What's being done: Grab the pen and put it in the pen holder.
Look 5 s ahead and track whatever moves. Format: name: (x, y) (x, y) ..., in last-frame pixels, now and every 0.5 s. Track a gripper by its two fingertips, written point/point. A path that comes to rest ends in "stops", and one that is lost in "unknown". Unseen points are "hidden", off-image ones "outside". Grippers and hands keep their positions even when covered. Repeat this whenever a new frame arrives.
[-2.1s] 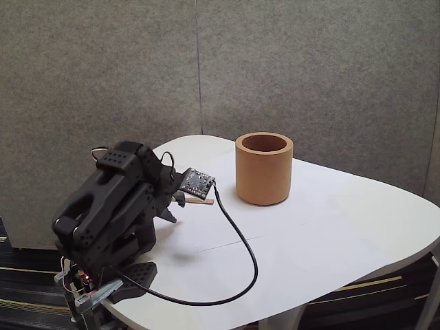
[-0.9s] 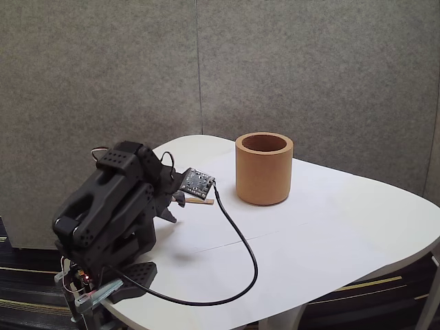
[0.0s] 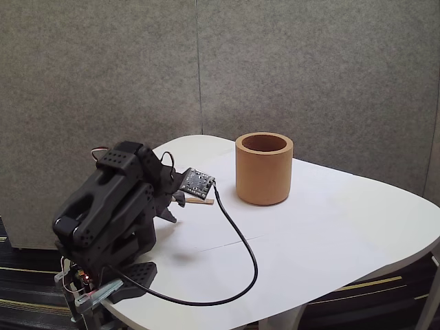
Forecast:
gripper: (174, 227)/(175, 217) (174, 227)/(175, 217) (174, 227)/(175, 217) (183, 216)/(184, 206) (188, 153)/(186, 142) (188, 160)/(188, 151) (168, 208)/(170, 202) (171, 195)/(171, 185) (170, 204)/(168, 187) (170, 207)/(167, 193) (165, 219)/(163, 209)

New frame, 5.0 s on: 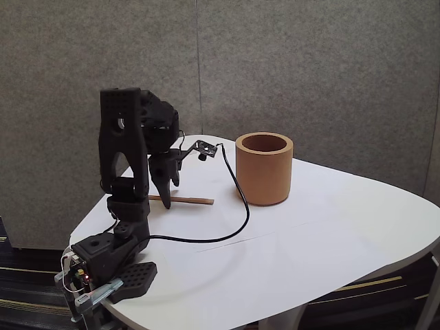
wooden pen: (179, 199) (179, 199) (179, 199) (176, 210) (176, 210) (185, 157) (192, 123) (231, 76) (271, 50) (270, 80) (267, 115)
gripper: (165, 219)/(163, 209) (163, 223)/(161, 214) (159, 226)/(157, 219) (160, 220)/(160, 220) (162, 217)/(162, 217) (177, 163)/(177, 163) (184, 132)/(184, 132) (225, 89)/(225, 89) (275, 62)/(275, 62) (271, 104)/(271, 104) (268, 132)/(268, 132)

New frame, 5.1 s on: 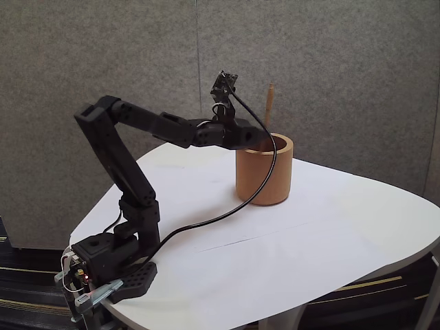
wooden pen: (267, 122) (267, 122) (270, 132) (268, 144) (265, 157) stops
gripper: (268, 131)/(268, 131) (270, 135)/(270, 135) (272, 139)/(272, 139) (274, 136)/(265, 132) (273, 127)/(264, 124) (278, 83)/(269, 81) (250, 97)/(245, 89) (210, 169)/(211, 158) (187, 233)/(191, 223) stops

